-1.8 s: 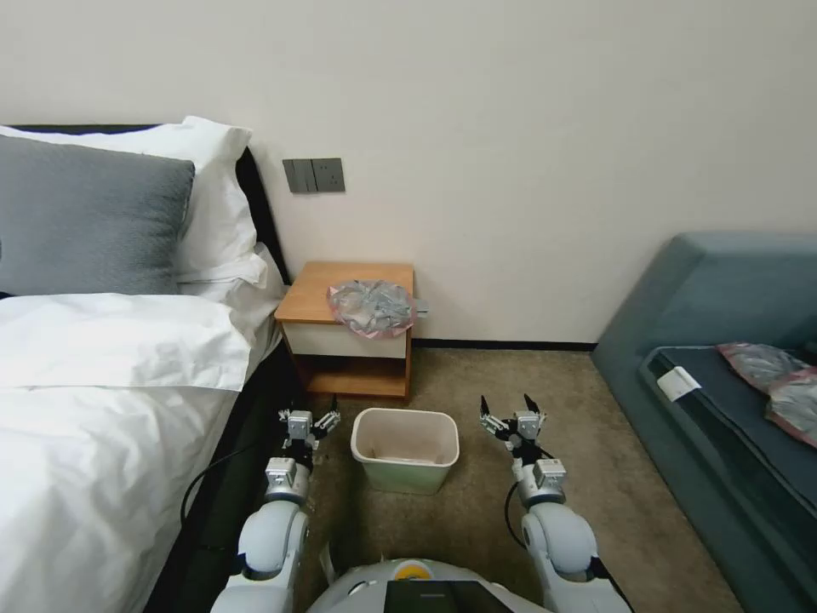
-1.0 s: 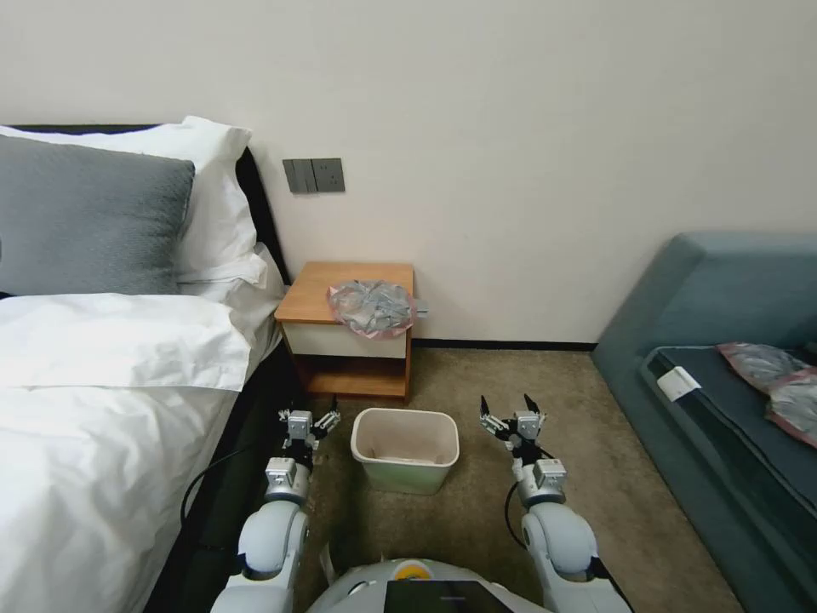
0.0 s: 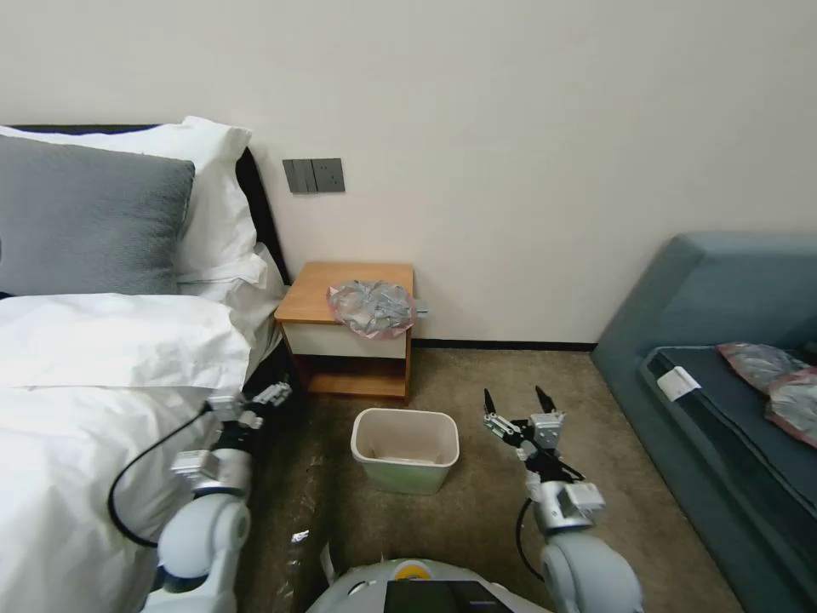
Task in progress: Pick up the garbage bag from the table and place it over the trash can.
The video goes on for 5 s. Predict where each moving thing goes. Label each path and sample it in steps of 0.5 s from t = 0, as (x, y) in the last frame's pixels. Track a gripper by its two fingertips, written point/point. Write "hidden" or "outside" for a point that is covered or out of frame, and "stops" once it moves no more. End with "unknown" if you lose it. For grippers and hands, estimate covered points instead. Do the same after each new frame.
gray garbage bag with pink rim: (374, 309) (374, 309) (374, 309) (374, 309) (374, 309) (374, 309) (373, 309) (372, 309) (370, 321) (366, 351) (367, 393)
robot's left gripper: (241, 368)/(288, 363) (279, 389)/(319, 386) (278, 388)/(319, 387) (277, 384)/(319, 382) (282, 386)/(322, 383) (279, 388)/(320, 383) (279, 386)/(319, 382) (277, 385)/(317, 380) (262, 380)/(304, 373) (242, 371)/(285, 362) (239, 368)/(281, 358)
robot's right gripper: (534, 389)/(485, 391) (537, 377)/(487, 378) (502, 353)/(460, 364) (476, 323)/(440, 344) (447, 308)/(426, 337) (433, 293)/(417, 323) (424, 297)/(416, 315) (416, 307)/(416, 308) (418, 304)/(418, 305) (414, 338)/(414, 339) (413, 395)/(413, 395)

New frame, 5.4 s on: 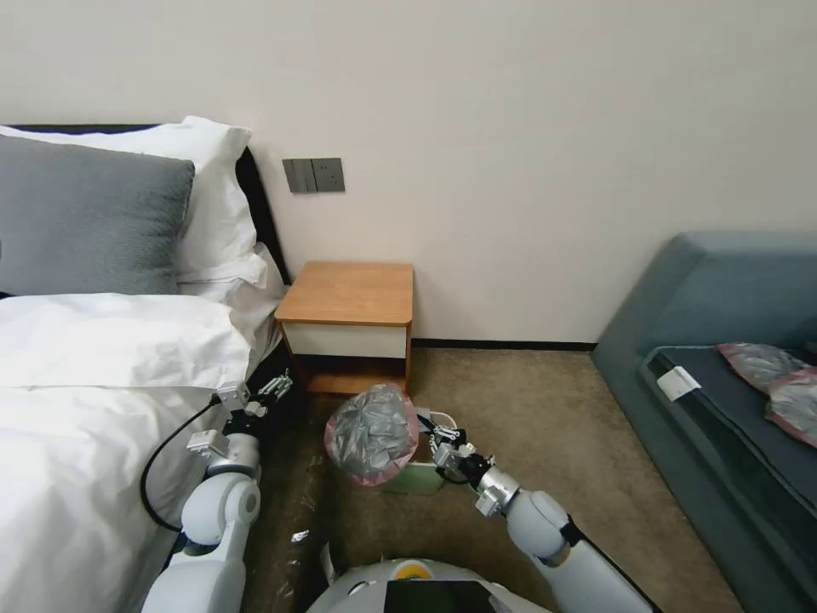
gray garbage bag with pink rim: (373, 434) (377, 438) (380, 440) (380, 438) (380, 438) (379, 438) (379, 436) (370, 431) (365, 424) (371, 409) (369, 406)
light green trash can: (405, 450) (405, 450) (405, 450) (405, 450) (405, 450) (405, 450) (402, 447) (392, 437) (384, 426) (391, 411) (389, 407)
robot's left gripper: (244, 367)/(286, 357) (263, 370)/(304, 364) (323, 385)/(360, 390) (337, 409)/(373, 416) (336, 421)/(371, 421) (334, 432)/(367, 429) (344, 430)/(369, 428) (348, 437)/(353, 436) (339, 405)/(341, 405) (345, 390)/(347, 390) (343, 386)/(344, 386)
robot's right gripper: (417, 419)/(417, 419) (437, 417)/(430, 429) (467, 401)/(444, 433) (475, 390)/(448, 426) (477, 390)/(449, 426) (491, 388)/(459, 421) (495, 393)/(461, 426) (496, 388)/(461, 420) (473, 377)/(430, 401) (438, 386)/(404, 405) (415, 386)/(384, 398)

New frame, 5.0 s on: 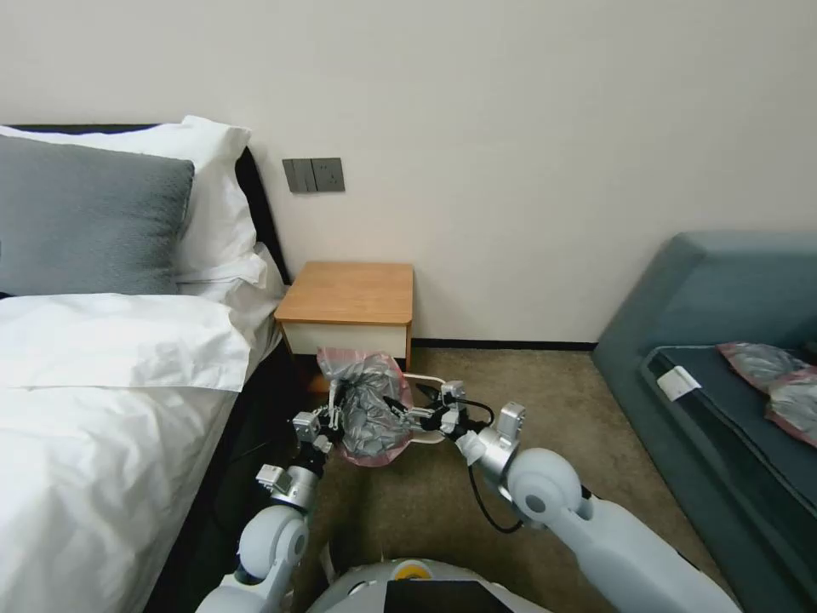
gray garbage bag with pink rim: (369, 406) (370, 405) (371, 403) (375, 399) (381, 396) (388, 393) (382, 384) (375, 381) (386, 393) (391, 397) (391, 398)
light green trash can: (389, 407) (390, 408) (390, 409) (388, 409) (386, 406) (384, 402) (378, 390) (368, 387) (378, 396) (384, 400) (386, 401)
robot's left gripper: (343, 386)/(344, 386) (343, 385)/(344, 386) (342, 385)/(344, 385) (339, 387)/(341, 387) (339, 388)/(340, 388) (335, 380)/(337, 380) (327, 373)/(328, 373) (316, 375)/(318, 375) (331, 387)/(332, 387) (335, 392)/(336, 392) (338, 393)/(339, 393)
robot's right gripper: (415, 386)/(384, 398) (403, 389)/(384, 396) (395, 391)/(393, 392) (404, 380)/(403, 380) (434, 372)/(434, 372) (451, 381)/(451, 381) (448, 400)/(445, 402) (455, 401)/(434, 417) (450, 365)/(420, 411) (435, 381)/(426, 427) (436, 384)/(429, 429)

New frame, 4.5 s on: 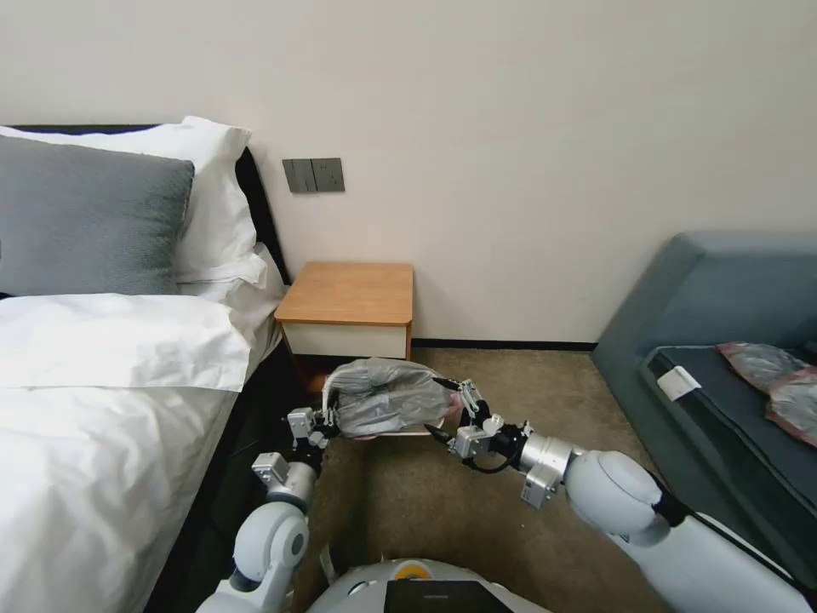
gray garbage bag with pink rim: (391, 397) (391, 398) (392, 399) (392, 400) (390, 399) (385, 397) (379, 395) (373, 393) stops
light green trash can: (384, 400) (386, 401) (388, 402) (389, 402) (386, 400) (381, 397) (375, 393) (369, 392) stops
robot's left gripper: (335, 392)/(336, 392) (338, 393)/(339, 393) (342, 393)/(343, 393) (339, 392)/(341, 392) (337, 394)/(339, 393) (326, 389)/(327, 388) (325, 390)/(327, 389) (328, 397)/(329, 397) (314, 391)/(315, 390) (315, 389)/(317, 388) (319, 386)/(320, 386)
robot's right gripper: (435, 381)/(426, 427) (436, 384)/(429, 429) (435, 380)/(429, 423) (422, 396)/(418, 417) (417, 411)/(417, 411) (411, 427)/(411, 427) (418, 432)/(418, 432) (423, 429)/(422, 435) (409, 428)/(401, 469) (468, 359)/(436, 365) (444, 368)/(423, 362)

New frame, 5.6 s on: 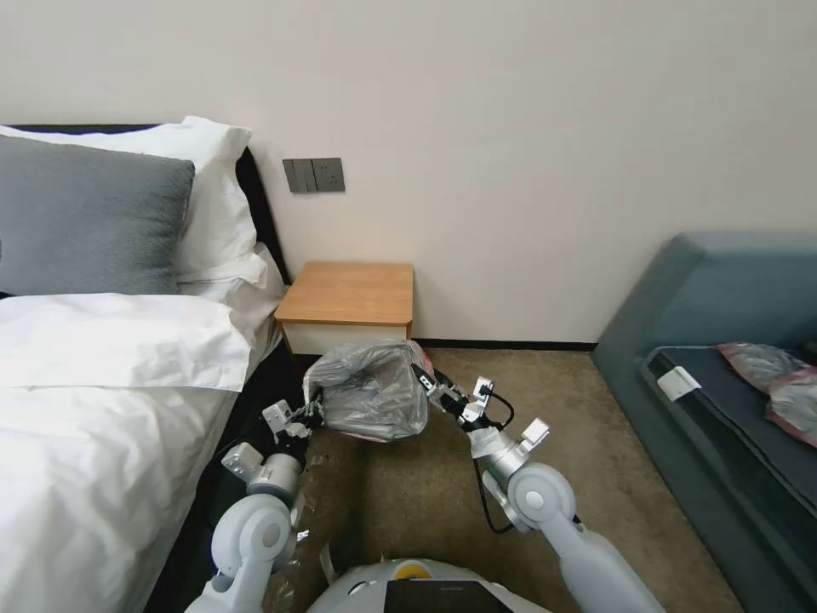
robot's right gripper: (432, 369)/(415, 365) (425, 365)/(414, 363) (421, 363)/(420, 363) (424, 361)/(424, 361) (428, 361)/(427, 361) (424, 361)/(424, 361) (429, 360)/(413, 363) (430, 359)/(412, 361) (425, 360)/(422, 360) (428, 357)/(427, 357) (434, 360)/(434, 360)

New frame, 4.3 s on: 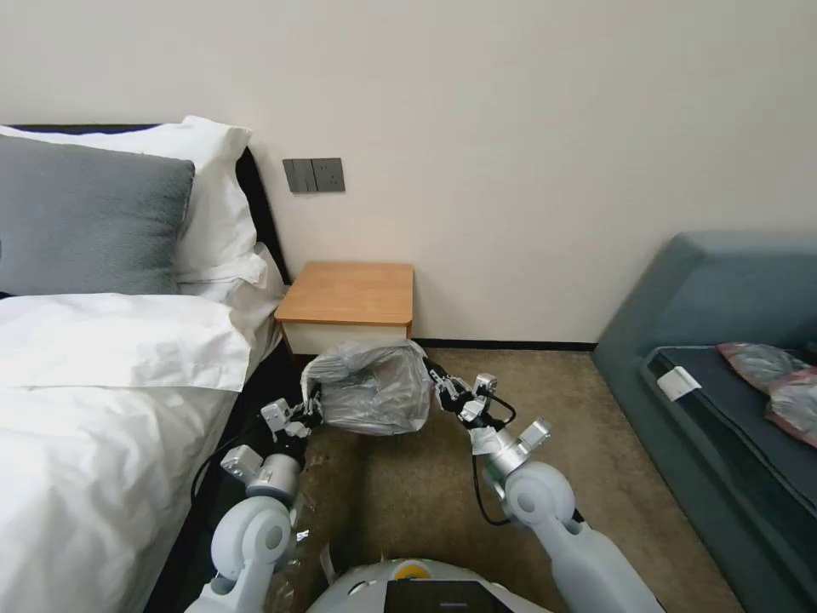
gray garbage bag with pink rim: (369, 387) (375, 388) (380, 387) (386, 385) (388, 383) (379, 378) (369, 380) (373, 393) (379, 402) (381, 406) (384, 411)
light green trash can: (365, 388) (372, 387) (379, 386) (384, 385) (388, 383) (379, 379) (369, 381) (373, 395) (379, 404) (381, 408) (384, 414)
robot's left gripper: (318, 383)/(319, 383) (324, 384)/(325, 383) (329, 384)/(330, 383) (337, 384)/(338, 383) (337, 382)/(338, 381) (331, 379)/(332, 378) (318, 383)/(319, 383) (323, 389)/(325, 389) (333, 388)/(334, 388) (335, 389)/(337, 389) (341, 394)/(343, 394)
robot's right gripper: (425, 360)/(425, 360) (432, 356)/(432, 356) (434, 363)/(434, 363) (438, 366)/(438, 366) (442, 367)/(441, 367) (451, 369)/(448, 371) (478, 367)/(454, 383) (459, 335)/(431, 356) (404, 380)/(403, 382) (390, 399)/(390, 399) (367, 407)/(367, 407)

